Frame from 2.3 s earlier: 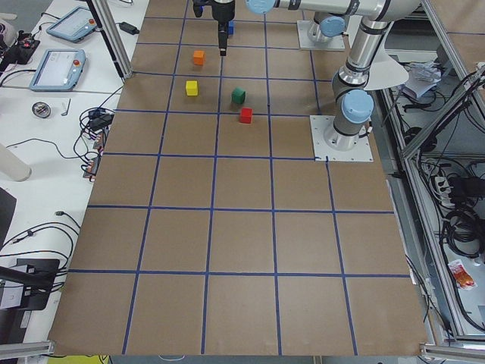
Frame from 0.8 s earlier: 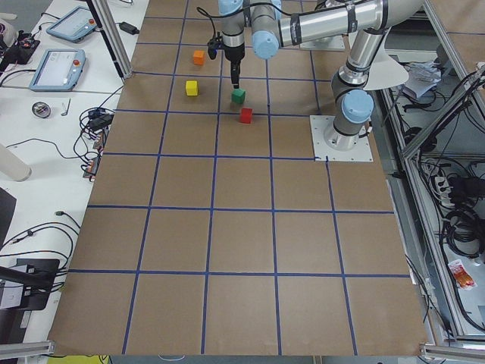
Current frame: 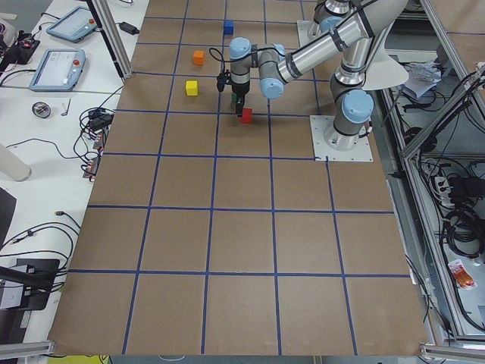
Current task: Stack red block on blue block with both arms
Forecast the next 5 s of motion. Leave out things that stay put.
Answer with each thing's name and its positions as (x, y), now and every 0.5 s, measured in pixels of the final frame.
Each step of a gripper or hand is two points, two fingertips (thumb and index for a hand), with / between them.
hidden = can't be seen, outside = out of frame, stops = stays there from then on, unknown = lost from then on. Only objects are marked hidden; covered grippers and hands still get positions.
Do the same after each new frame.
red block: (246, 115) (245, 116) (244, 116) (234, 102) (228, 85) (222, 67) (220, 65) (220, 72) stops
robot's left gripper: (240, 118)/(243, 104) (244, 120)/(246, 108) (244, 121)/(245, 112) (235, 108)/(236, 100) (222, 80)/(223, 72) (221, 63)/(221, 55) (219, 70)/(219, 62) (222, 77)/(222, 69) (209, 64)/(210, 51) (211, 54)/(215, 41) (227, 60)/(229, 46)

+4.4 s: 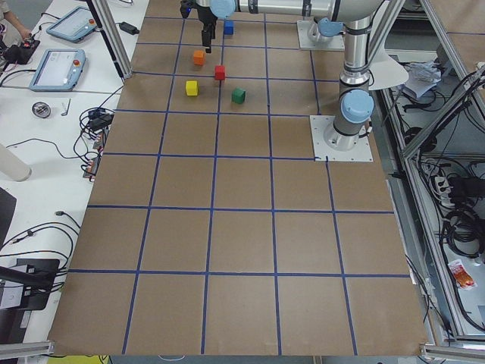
red block: (220, 73) (220, 73) (220, 73) (220, 73) (220, 73) (220, 73) (220, 73) (220, 73) (219, 57) (218, 38) hidden
robot's left gripper: (209, 54)/(213, 41) (223, 59)/(226, 46) (232, 63)/(232, 48) stops
robot's right gripper: outside outside (230, 17)/(231, 7) (226, 38)/(226, 27) (219, 50)/(221, 39) (215, 64)/(216, 54) (216, 72)/(217, 61) (217, 74)/(218, 65) (215, 67)/(216, 61) (217, 34)/(219, 28) (225, 13)/(226, 7)

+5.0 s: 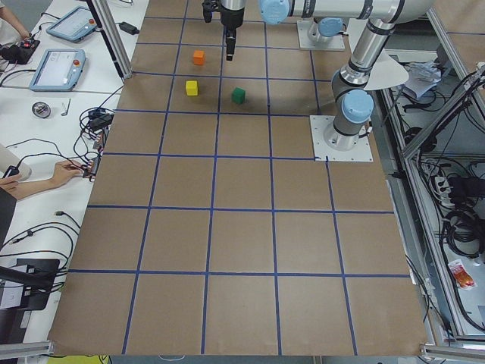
hand on the left: (7, 171)/(20, 176) (7, 171)/(21, 175) (7, 169)/(21, 174) (4, 166)/(16, 171) (3, 163)/(14, 168) (3, 163)/(14, 167) (4, 165)/(16, 169) (6, 170)/(19, 174) (15, 185)/(29, 190) (24, 200)/(39, 206) outside
robot's right gripper: (224, 13)/(225, 7) (231, 10)/(231, 4) (230, 13)/(229, 7) (228, 14)/(227, 9) (227, 17)/(227, 11) (227, 17)/(227, 11) (227, 18)/(227, 12) (227, 18)/(227, 10) (226, 10)/(227, 0) outside outside

